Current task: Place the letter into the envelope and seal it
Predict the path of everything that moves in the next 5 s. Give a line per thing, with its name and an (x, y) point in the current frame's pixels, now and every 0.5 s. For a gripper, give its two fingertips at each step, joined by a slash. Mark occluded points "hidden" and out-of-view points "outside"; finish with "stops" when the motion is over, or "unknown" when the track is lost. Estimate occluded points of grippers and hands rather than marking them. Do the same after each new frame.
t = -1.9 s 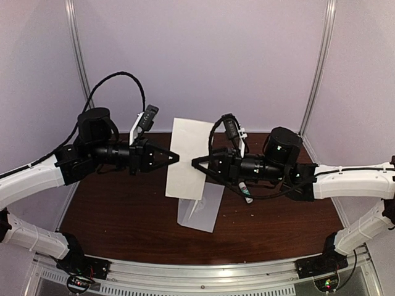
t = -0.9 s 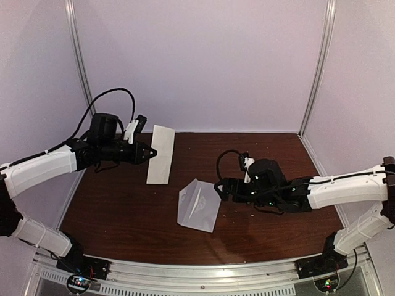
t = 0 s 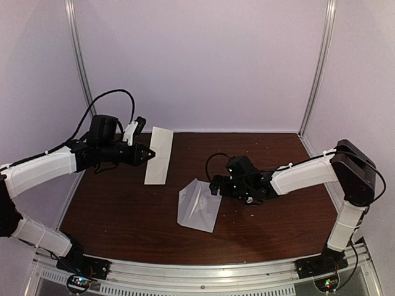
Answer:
folded cream letter: (159, 156) (160, 161) (161, 162) (162, 163) (163, 163) (169, 175) (178, 193) (180, 201) (178, 207) (177, 208) (179, 204)
robot's left gripper: (154, 155)/(154, 155) (155, 159)/(155, 159) (156, 160)/(156, 160) (157, 161)/(157, 161) (158, 161)/(158, 161) (153, 181)/(153, 181) (172, 190)/(172, 190) (176, 196)/(176, 196) (173, 203)/(173, 203) (168, 206)/(168, 206) (175, 198)/(175, 198)
robot's right gripper: (210, 186)/(232, 191) (203, 186)/(224, 190) (206, 188)/(226, 191) (199, 188)/(215, 190) (198, 186)/(215, 188) (210, 187)/(226, 188) (213, 205)/(227, 205) (209, 213)/(222, 212) (209, 220)/(222, 219) (206, 221)/(219, 221) (213, 208)/(230, 207)

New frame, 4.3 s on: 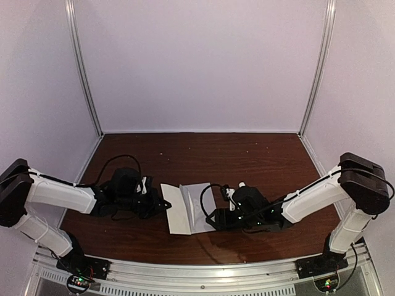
pale lavender envelope: (199, 209) (199, 209) (198, 208) (198, 209) (197, 209) (197, 209) (196, 209) (195, 209) (194, 209) (193, 209) (191, 207)
robot's right gripper: (206, 220)/(220, 220) (210, 215)/(226, 214) (214, 206)/(231, 206) (212, 207)/(225, 208) (207, 208)/(219, 208) (205, 208)/(216, 208) (204, 208)/(215, 209) (203, 209)/(213, 209) (202, 209)/(212, 210) stops

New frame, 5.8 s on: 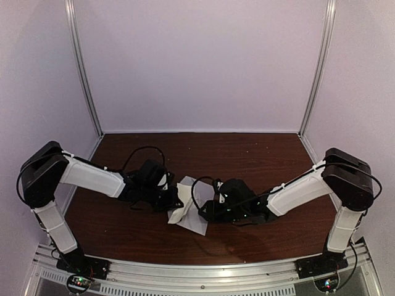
folded cream letter: (180, 204) (184, 194) (188, 184) (188, 190) (187, 194) (185, 199) (184, 201) (185, 204) (185, 208) (183, 208) (182, 210)
pale lavender envelope: (191, 205) (197, 207) (202, 208) (203, 209) (203, 210) (202, 212) stops
robot's left gripper: (183, 206)/(183, 206) (175, 194)/(175, 194) (184, 181)/(184, 181) (184, 187)/(184, 187) (182, 191)/(182, 191) (179, 198)/(179, 198) (178, 199)/(178, 199) (180, 201)/(180, 201) (178, 206)/(178, 206) (176, 207)/(176, 207) (174, 208)/(174, 208)
robot's right gripper: (199, 213)/(209, 214) (203, 209)/(214, 210) (207, 204)/(220, 206) (212, 205)/(225, 207) (210, 209)/(222, 211) (210, 209)/(222, 211) (212, 209)/(225, 212) (211, 209)/(222, 212) stops

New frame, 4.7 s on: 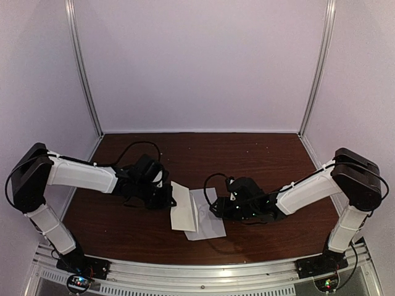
folded cream letter: (183, 207) (182, 211) (183, 212) (182, 213) stops
robot's left gripper: (176, 204)/(176, 204) (175, 207)/(175, 207) (176, 209)/(176, 209) (176, 211)/(176, 211) (173, 213)/(173, 213) stops

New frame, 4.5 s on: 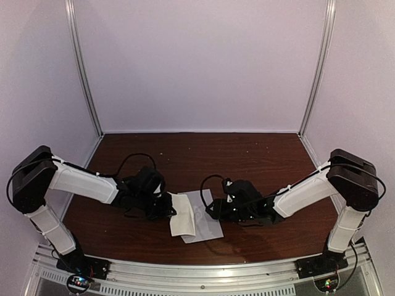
robot's right gripper: (206, 211)/(216, 213) (206, 211)/(216, 214) (206, 211)/(216, 214) (208, 212)/(220, 214) (197, 212)/(204, 211) (186, 221)/(191, 220) (187, 223)/(193, 222) (211, 211)/(222, 211) (213, 216)/(221, 217) (211, 218)/(218, 220) (207, 220)/(215, 222)

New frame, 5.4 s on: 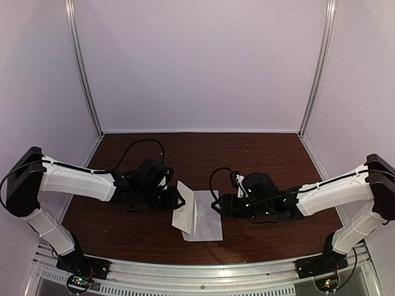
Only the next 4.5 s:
robot's left gripper: (178, 203)/(184, 202) (172, 208)/(180, 206) (165, 218)/(176, 216) (173, 218)/(178, 216) (174, 217)/(178, 215) (177, 213)/(180, 211) (180, 210)/(183, 208) (180, 209)/(180, 209) (178, 211)/(178, 211) (179, 212)/(179, 212)
robot's right gripper: (212, 206)/(223, 208) (215, 208)/(227, 210) (215, 212)/(227, 214) (215, 213)/(227, 215) (215, 214)/(227, 216) (215, 214)/(227, 216) (215, 215)/(227, 217) (215, 215)/(227, 217) (215, 217)/(227, 218) (213, 217)/(225, 219)

